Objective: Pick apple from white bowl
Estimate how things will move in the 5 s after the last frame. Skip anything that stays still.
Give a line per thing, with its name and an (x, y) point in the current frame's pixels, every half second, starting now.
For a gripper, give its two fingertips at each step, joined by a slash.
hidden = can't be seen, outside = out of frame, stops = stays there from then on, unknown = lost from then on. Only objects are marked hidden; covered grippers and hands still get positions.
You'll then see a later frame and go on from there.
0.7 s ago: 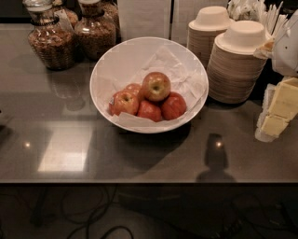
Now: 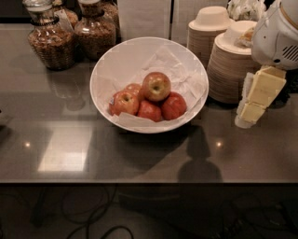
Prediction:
robot gripper: (241, 125)/(236, 44) (234, 118)/(227, 40) (226, 112)/(218, 37) (205, 111)/(197, 41) (183, 110)/(177, 46) (176, 103)/(168, 45) (170, 103)/(161, 49) (166, 105)/(156, 54) (163, 109)/(151, 60) (159, 110)/(146, 67) (154, 105)/(144, 73)

